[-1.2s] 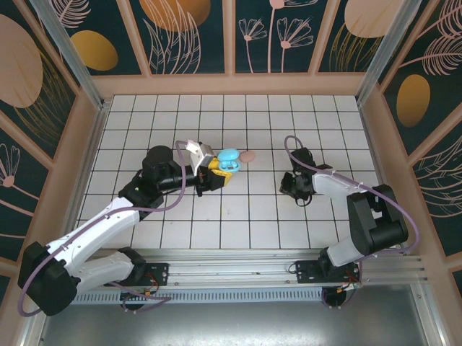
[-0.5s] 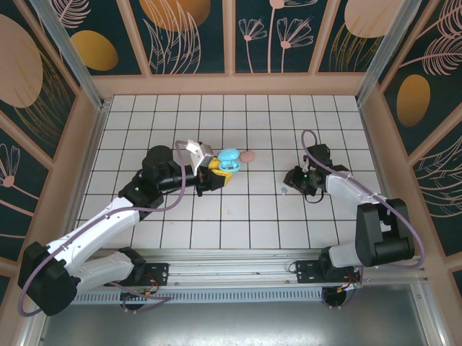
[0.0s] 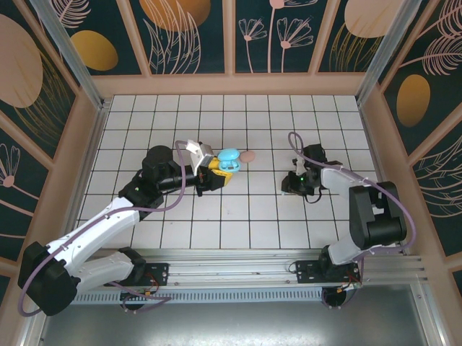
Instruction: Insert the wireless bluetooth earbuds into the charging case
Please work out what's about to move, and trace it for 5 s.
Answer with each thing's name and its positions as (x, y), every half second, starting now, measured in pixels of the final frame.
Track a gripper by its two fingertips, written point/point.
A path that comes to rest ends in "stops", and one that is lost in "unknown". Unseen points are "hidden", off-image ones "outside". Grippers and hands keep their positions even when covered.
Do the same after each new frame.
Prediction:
robot's right gripper: (283, 189)/(289, 190) (281, 191)/(285, 192) (282, 184)/(284, 185) (280, 160)/(282, 160) (253, 156)/(255, 156) (235, 160)/(237, 160) (229, 162)/(231, 162) (231, 162)/(233, 162) (227, 162)/(233, 162) (225, 158)/(233, 157) (238, 135)/(244, 135)

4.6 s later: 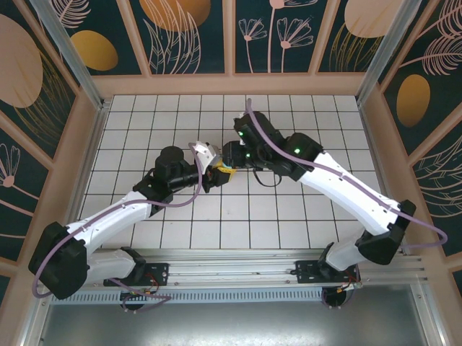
blue charging case: (229, 161) (230, 161) (230, 161) (231, 160) (230, 159) (231, 161) (229, 179) stops
robot's left gripper: (229, 162)/(233, 169) (229, 162)/(232, 169) (228, 161)/(231, 168) (230, 159)/(233, 166) (230, 159)/(233, 166) (215, 148)/(231, 166) (191, 161)/(213, 176) (182, 160)/(207, 173) (178, 146)/(204, 154) (146, 149)/(173, 151) (124, 164)/(151, 160)
robot's right gripper: (227, 154)/(234, 154) (235, 140)/(240, 140) (253, 157)/(264, 158) (239, 154)/(248, 158) (232, 154)/(235, 157) (235, 152)/(238, 154) (232, 180)/(235, 182) (229, 173)/(237, 176) (255, 145)/(268, 147) (290, 157)/(311, 159) (308, 160)/(332, 164)

